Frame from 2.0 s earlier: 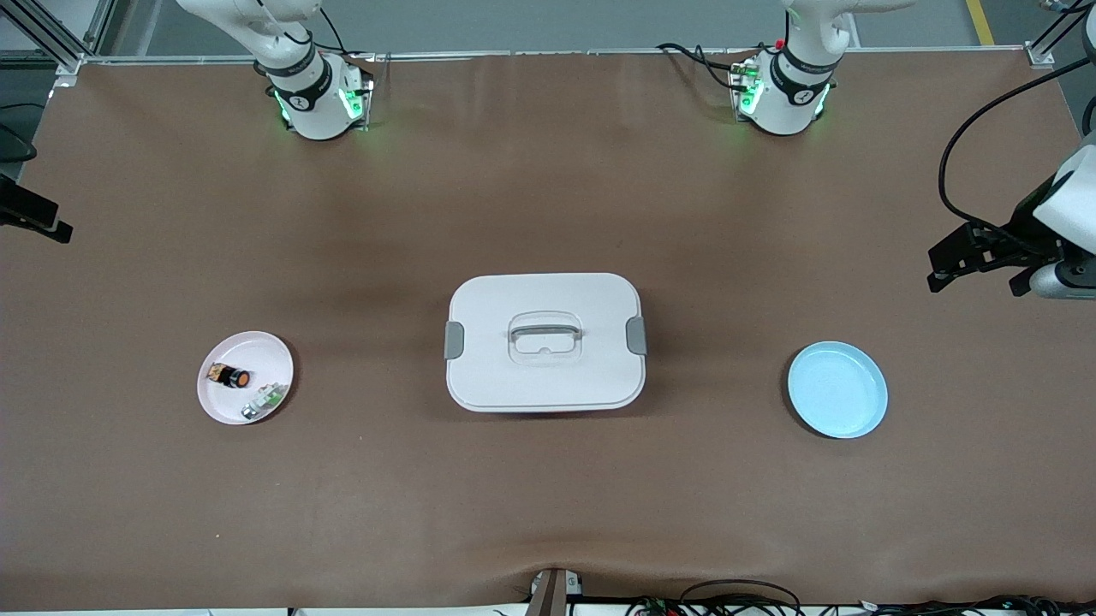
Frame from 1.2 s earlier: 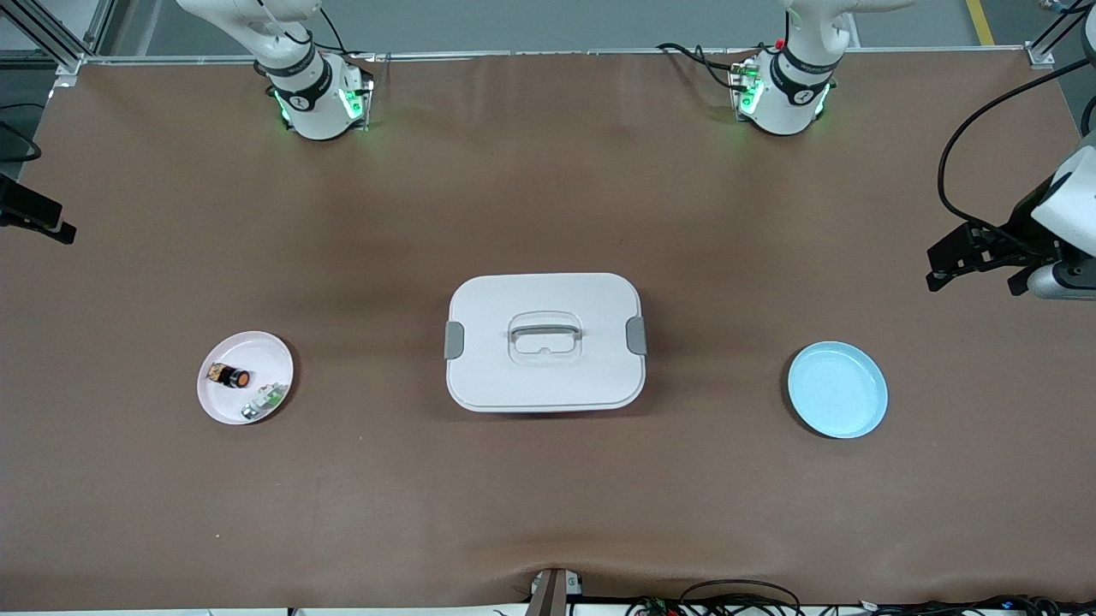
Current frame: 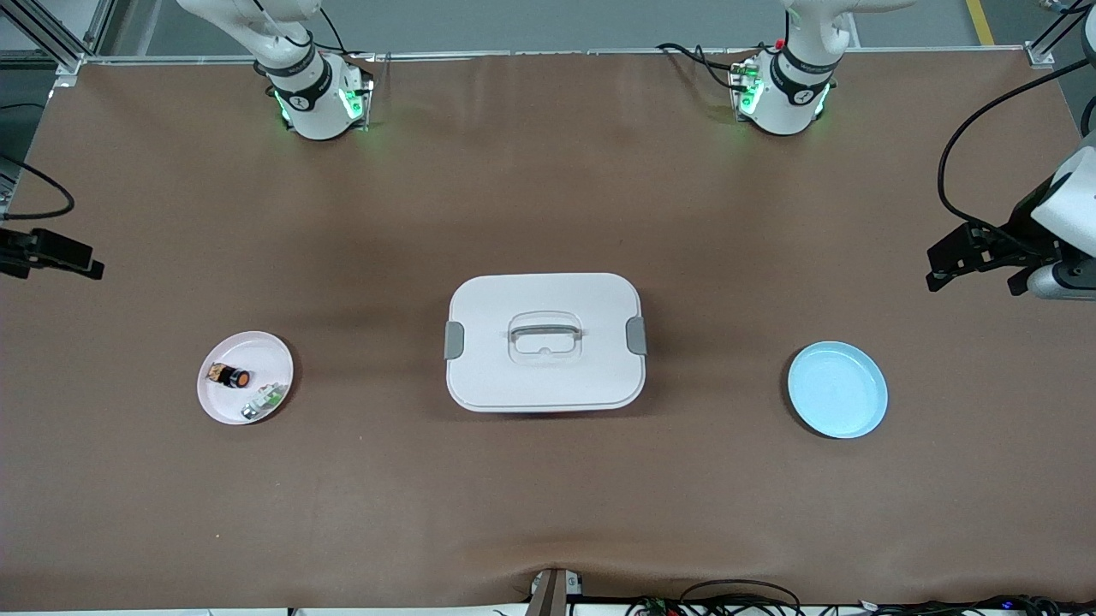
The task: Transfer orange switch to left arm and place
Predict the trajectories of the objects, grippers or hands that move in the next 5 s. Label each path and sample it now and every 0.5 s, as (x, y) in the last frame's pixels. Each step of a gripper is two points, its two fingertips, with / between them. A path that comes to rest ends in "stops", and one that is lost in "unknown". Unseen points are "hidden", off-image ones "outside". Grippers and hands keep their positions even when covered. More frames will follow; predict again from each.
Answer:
robot's right gripper: (30, 271)/(98, 272) (52, 321)/(109, 325) (100, 331)/(147, 339) (147, 335)/(190, 344) (167, 344)/(208, 353) (177, 354)/(217, 364) (198, 363)/(236, 374) (205, 368)/(242, 379) (207, 370)/(244, 382) stops

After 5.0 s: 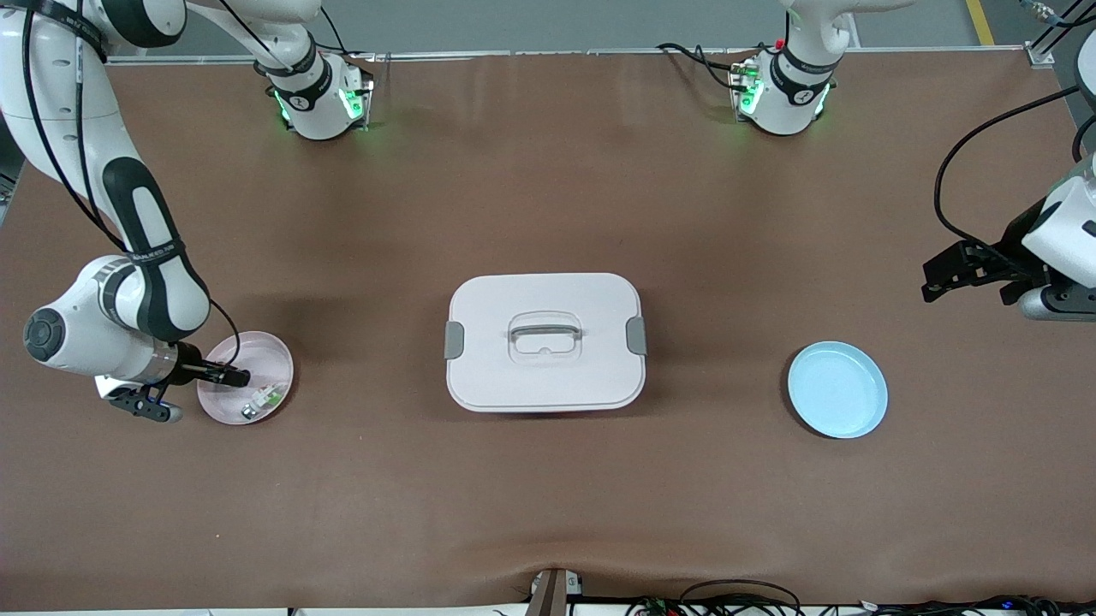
orange and black switch: (228, 375) (246, 359) (264, 344) (296, 332) (348, 324) (374, 320) (400, 317) (450, 304) (474, 286) (475, 263) (484, 255)
robot's left gripper: (928, 296)/(1000, 299) (928, 296)/(1000, 299) (933, 292)/(1001, 294) (936, 273)/(983, 283) (877, 266)/(902, 282) (799, 260)/(817, 281) (705, 260)/(731, 275) (625, 227)/(656, 236) (525, 217)/(557, 218) (496, 238)/(528, 237) (481, 239)/(514, 237)
robot's right gripper: (215, 371)/(243, 380) (222, 351)/(247, 364) (237, 335)/(261, 357) (291, 317)/(311, 348) (344, 305)/(360, 341) (371, 298)/(383, 339) (399, 293)/(408, 337) (454, 283)/(462, 328) (474, 265)/(481, 312) (475, 236)/(485, 283) (481, 228)/(493, 273)

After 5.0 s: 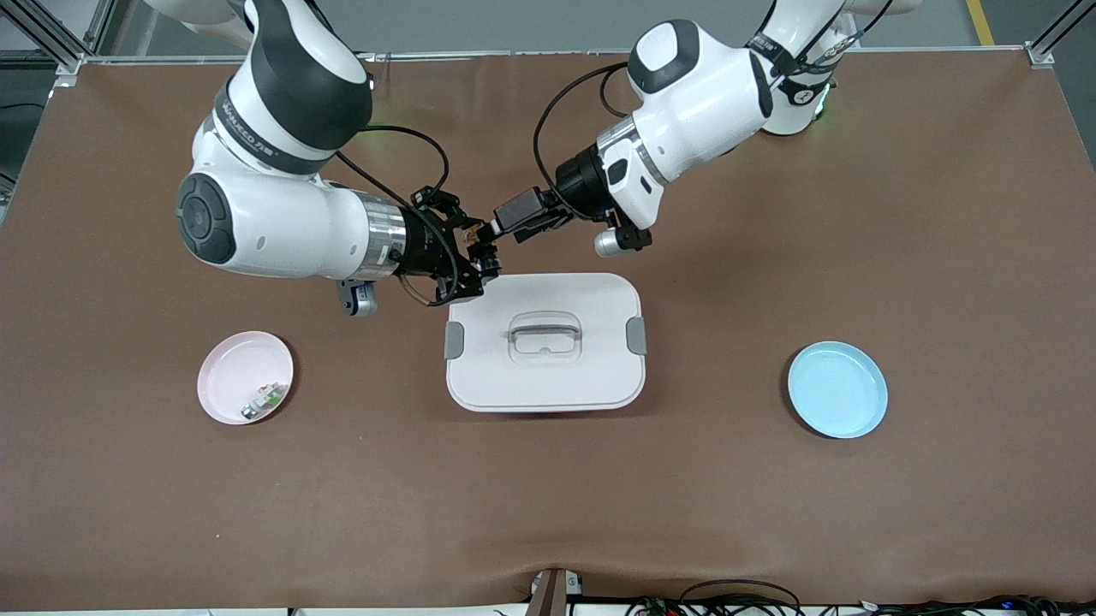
orange and black switch: (485, 255) (485, 255) (484, 255) (483, 255) (483, 255) (483, 255) (483, 255) (488, 258) (521, 270) (555, 282) (641, 292)
robot's left gripper: (481, 239)/(513, 236) (467, 243)/(499, 240) (466, 245)/(497, 242) (465, 248)/(484, 246) (463, 245)/(475, 245) (464, 246)/(476, 245) (465, 249)/(477, 248) (470, 251)/(482, 250) (500, 253)/(512, 253) (538, 274)/(551, 274) (623, 283)/(641, 282)
robot's right gripper: (481, 227)/(493, 273) (481, 227)/(493, 273) (480, 228)/(493, 273) (479, 228)/(492, 274) (478, 228)/(490, 273) (476, 226)/(489, 277) (457, 224)/(479, 282) (340, 235)/(380, 277) (226, 264)/(282, 284) (106, 304)/(170, 308) (55, 318)/(123, 323)

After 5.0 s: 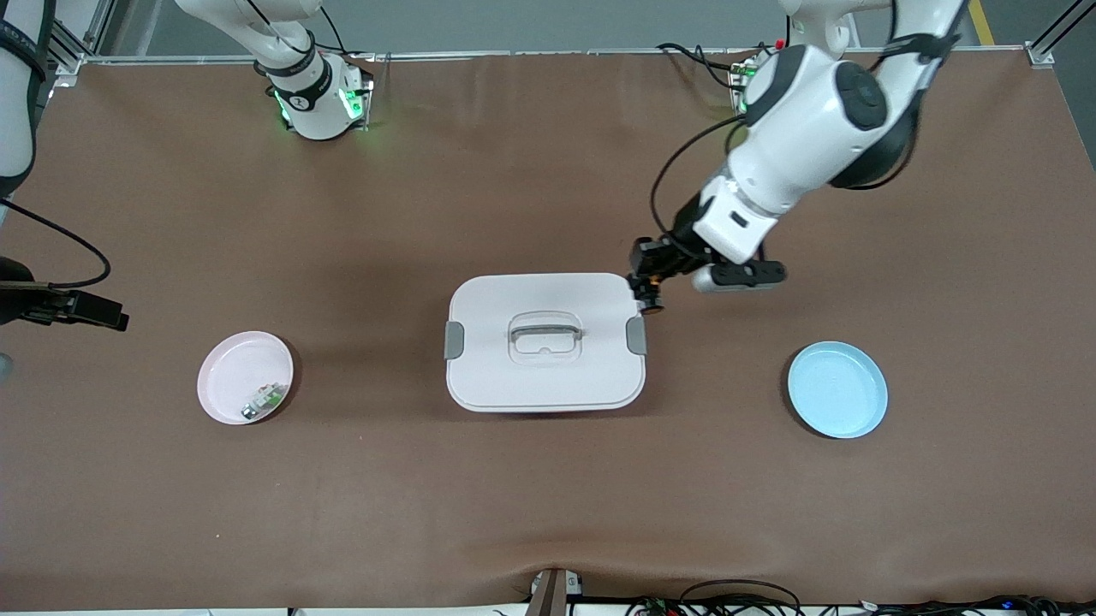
orange and black switch: (646, 293) (749, 311) (852, 325) (876, 330) (870, 349) (862, 370) (853, 389) (844, 397) (838, 399) stops
robot's left gripper: (629, 283)/(646, 282) (732, 303)/(749, 297) (829, 323)/(838, 309) (858, 336)/(860, 316) (859, 356)/(859, 337) (860, 379)/(858, 360) (848, 398)/(846, 380) (839, 406)/(838, 389) stops
robot's right gripper: (53, 317)/(122, 323) (15, 296)/(87, 303) (2, 269)/(76, 277) outside/(70, 258) (1, 243)/(75, 250) (16, 236)/(87, 242) (20, 234)/(87, 240) (19, 228)/(87, 234) (19, 219)/(90, 225) (2, 217)/(72, 225) (2, 216)/(72, 225)

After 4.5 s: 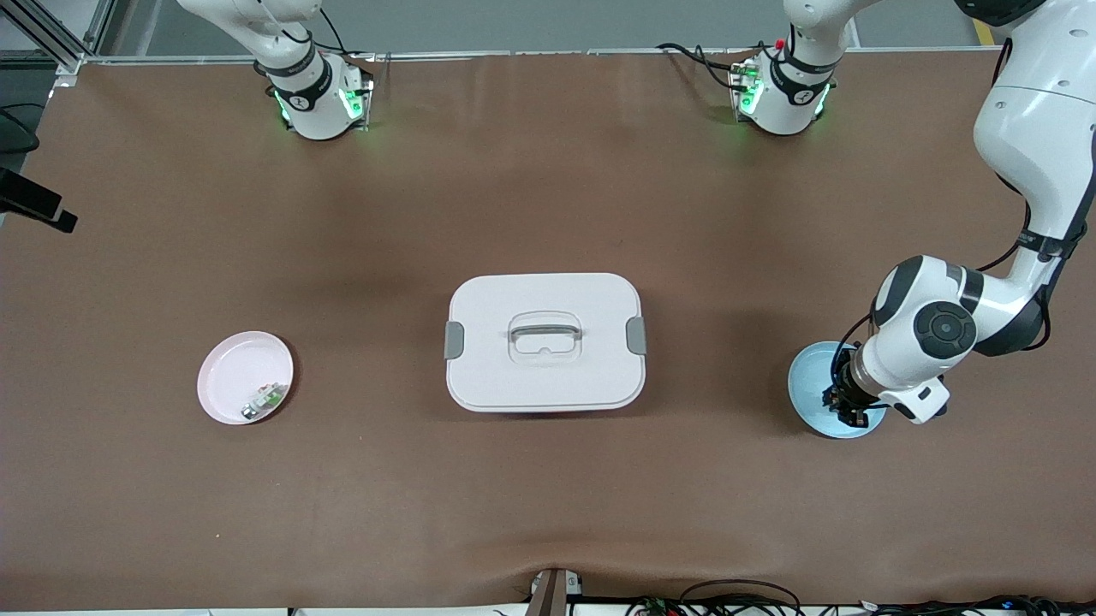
robot's left gripper: (835, 410)/(833, 393) (833, 409)/(831, 392) (828, 406)/(826, 388) (830, 413)/(828, 388) (845, 436)/(839, 389) (880, 455)/(867, 403) (894, 460)/(887, 406) (939, 441)/(949, 388) (981, 399)/(1013, 358) (1008, 320)/(1071, 304) (976, 285)/(1047, 281)

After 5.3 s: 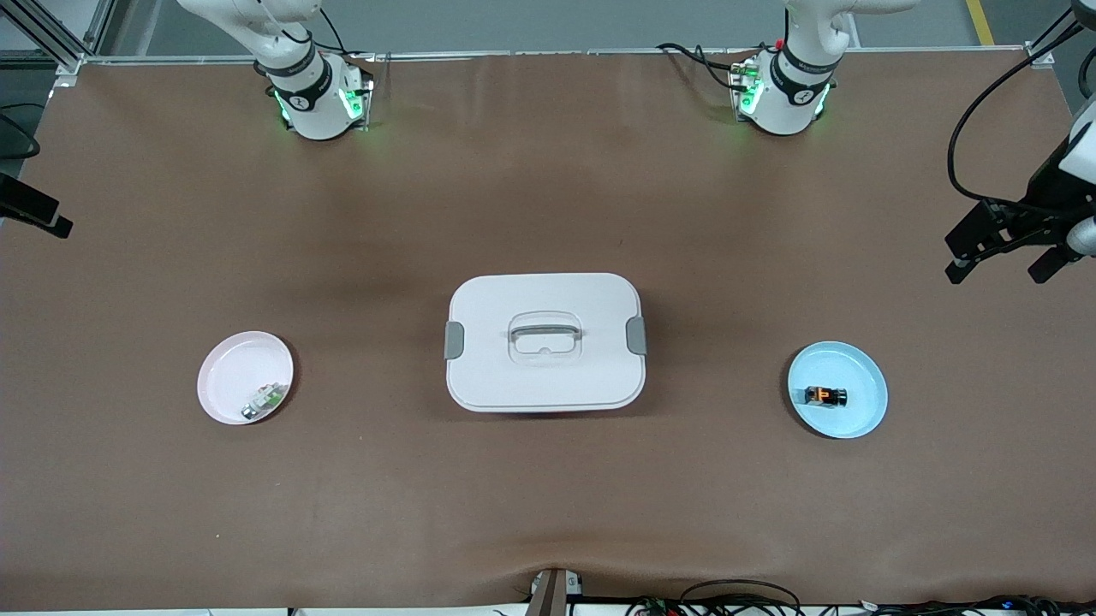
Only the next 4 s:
robot's left gripper: (953, 279)/(1029, 278) (939, 263)/(1010, 259) (935, 266)/(1006, 262) (946, 267)/(1016, 261) (945, 267)/(1015, 261) (944, 267)/(1014, 262) (919, 264)/(989, 262) (919, 256)/(990, 257) (913, 254)/(982, 255)

